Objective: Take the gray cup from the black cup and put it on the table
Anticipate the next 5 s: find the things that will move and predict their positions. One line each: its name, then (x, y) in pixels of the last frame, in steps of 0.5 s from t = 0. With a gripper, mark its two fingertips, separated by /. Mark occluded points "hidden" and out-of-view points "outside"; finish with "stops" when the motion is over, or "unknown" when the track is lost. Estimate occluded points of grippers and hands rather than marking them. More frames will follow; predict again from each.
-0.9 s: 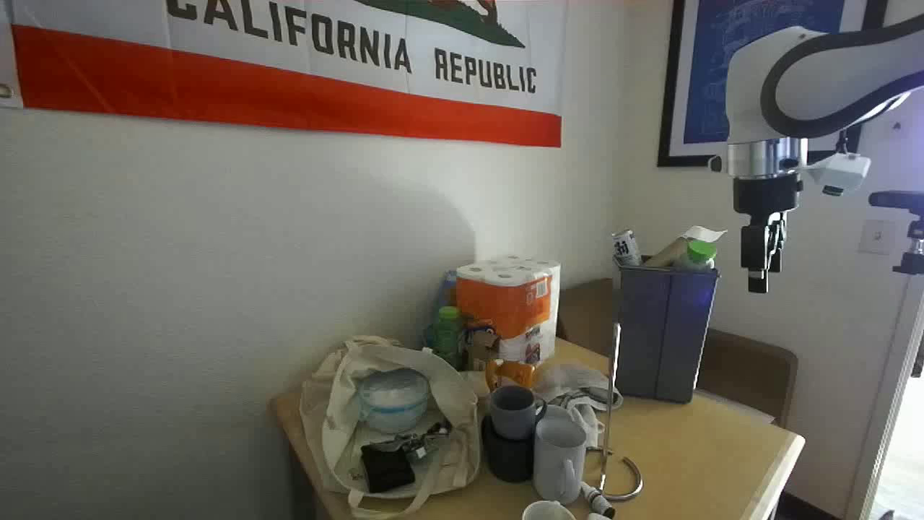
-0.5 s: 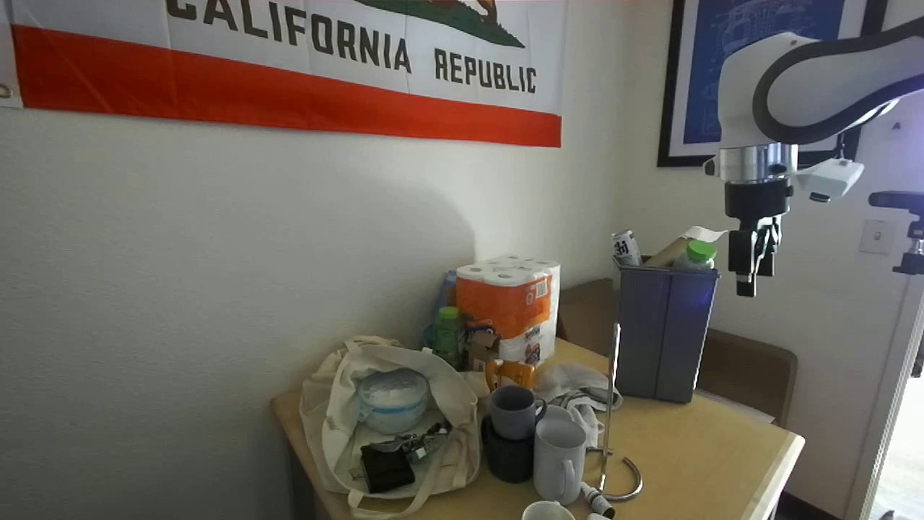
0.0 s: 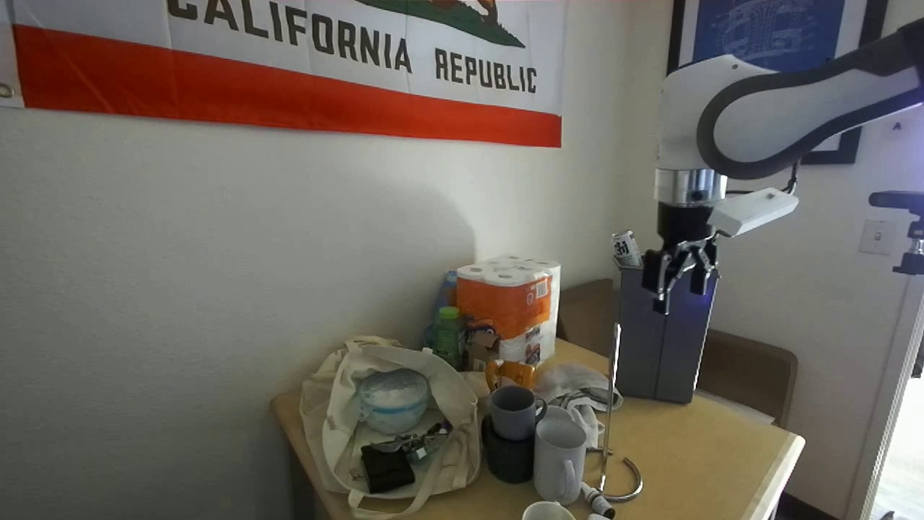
gray cup: (515, 413) (515, 413) (515, 413) (515, 413) (515, 413) (512, 415) (508, 414) (507, 413) (506, 406) (505, 396) (505, 388)
gripper: (693, 294)/(660, 311) (595, 320)/(555, 332) (557, 374)/(517, 381) (539, 380)/(499, 388) (541, 390)/(502, 399) (539, 394)/(509, 401) (529, 393)/(522, 395) (527, 394)/(522, 395) (526, 386)/(521, 387) (525, 373)/(519, 373) (526, 377)/(520, 377)

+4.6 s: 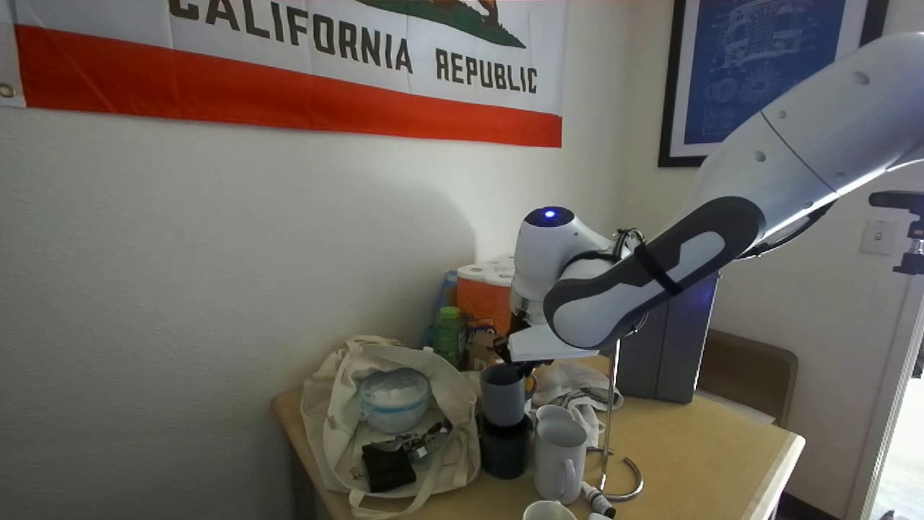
gray cup: (505, 394) (505, 386) (505, 378) (514, 344) (547, 317) (601, 320) (650, 347) (674, 376) (679, 400) (682, 423) (685, 443)
gripper: (525, 374)/(520, 374) (525, 376)/(520, 376) (526, 361)/(520, 361) (532, 327)/(527, 326) (563, 300)/(558, 299) (621, 308)/(616, 306) (672, 335)/(666, 334) (698, 369)/(692, 367) (712, 405)/(706, 402) (712, 431)/(706, 428) (709, 438)/(703, 434)

